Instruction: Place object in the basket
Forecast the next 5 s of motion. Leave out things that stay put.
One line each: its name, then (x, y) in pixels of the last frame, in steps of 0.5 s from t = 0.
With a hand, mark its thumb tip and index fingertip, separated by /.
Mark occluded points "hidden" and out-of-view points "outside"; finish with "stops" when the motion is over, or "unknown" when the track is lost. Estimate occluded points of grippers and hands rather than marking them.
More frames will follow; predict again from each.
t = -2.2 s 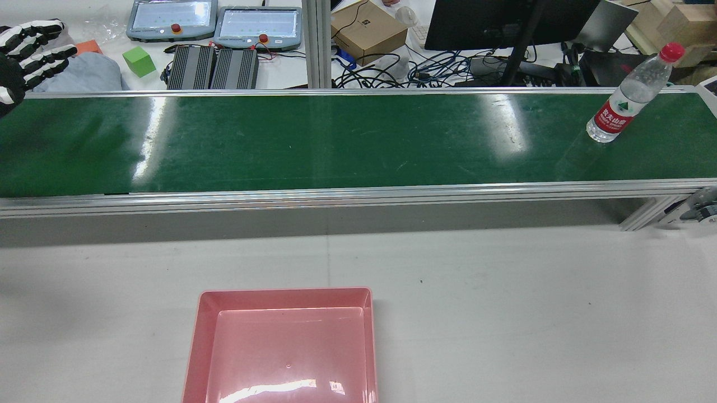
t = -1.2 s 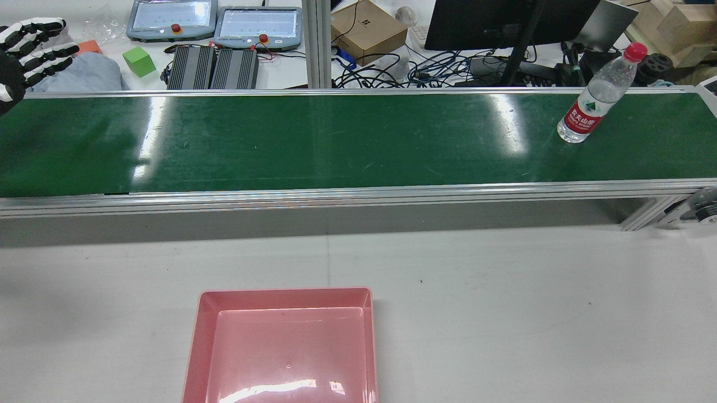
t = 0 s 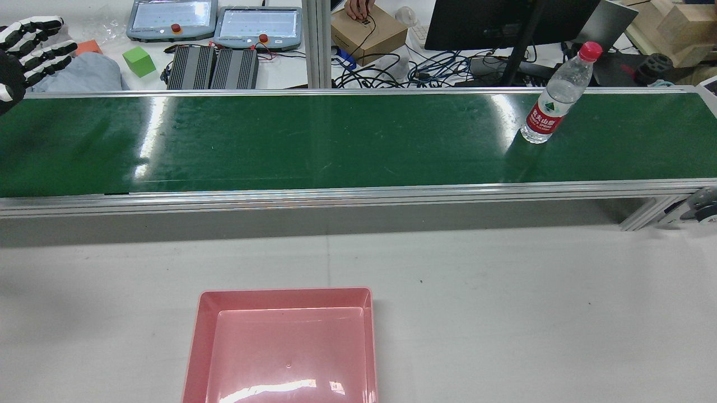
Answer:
clear water bottle with red cap and label: (558, 96) (542, 96) (524, 96) (507, 96) (490, 96) (472, 96) (454, 96) (437, 96) (420, 96) (402, 97) (385, 97)
hand (human hand) on the right: (372, 11)/(366, 21) (414, 13)/(406, 20) (418, 14)/(409, 21) (422, 15)/(413, 22) (422, 15)/(413, 22) (422, 15)/(413, 22) (422, 15)/(413, 22) (422, 15)/(413, 22) (421, 14)/(412, 21) (401, 2)/(394, 5) (418, 8)/(409, 13)

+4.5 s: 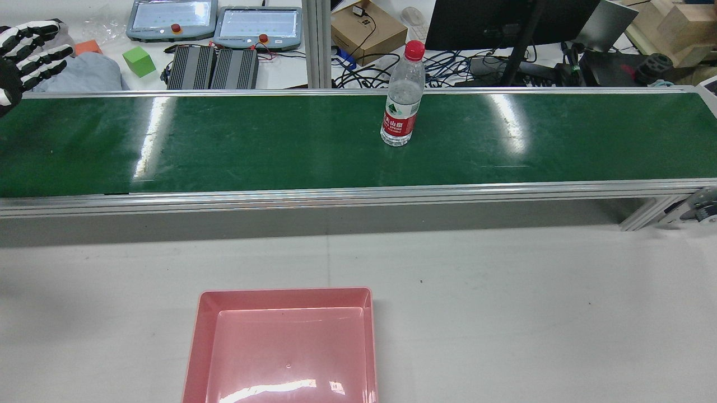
clear water bottle with red cap and label: (403, 97) (386, 97) (368, 97) (350, 97) (332, 97) (312, 97) (292, 97) (272, 97) (254, 97) (235, 97) (216, 97)
left hand (black and white robot hand): (9, 103)/(57, 28) (8, 103)/(58, 28) (8, 103)/(58, 28) (8, 102)/(58, 28) (9, 102)/(57, 26) (9, 103)/(58, 27) (12, 107)/(59, 28) (16, 112)/(60, 28) (28, 109)/(69, 25) (59, 116)/(93, 28) (97, 125)/(129, 39)
hand (human hand) on the right: (400, 1)/(393, 4) (416, 8)/(408, 13) (420, 10)/(411, 17) (410, 8)/(403, 16) stops

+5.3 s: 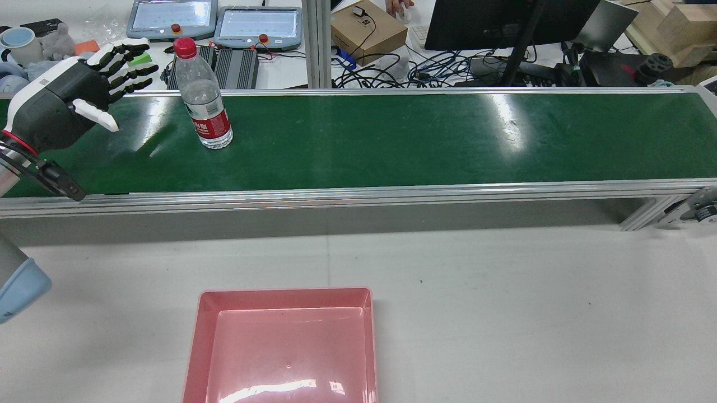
clear water bottle with red cap and label: (203, 97) (182, 97) (162, 97) (143, 97) (130, 97) (114, 89) (116, 79) (129, 104) (174, 168) (214, 243) (235, 274)
left hand (black and white robot hand): (117, 130)/(149, 45) (129, 125)/(159, 38) (137, 131)/(166, 46) (141, 129)/(170, 45) (135, 131)/(152, 69) (131, 123)/(142, 62) (133, 118)/(148, 48) (148, 163)/(167, 64) (186, 241)/(218, 128) (219, 328)/(262, 202) (248, 352)/(284, 221)
hand (human hand) on the right: (412, 4)/(402, 13) (365, 9)/(351, 16) (363, 10)/(356, 16) stops

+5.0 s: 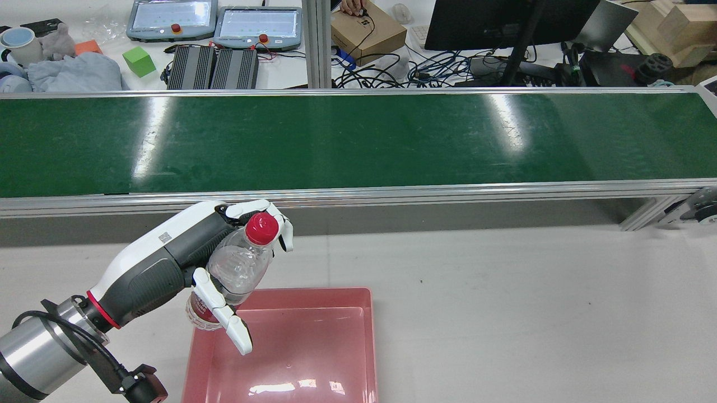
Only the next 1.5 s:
clear water bottle with red cap and label: (233, 272) (257, 305) (317, 322) (317, 324)
left hand (black and white robot hand): (248, 353)/(282, 222) (251, 348)/(314, 208) (239, 344)/(293, 188) (231, 321)/(288, 189)

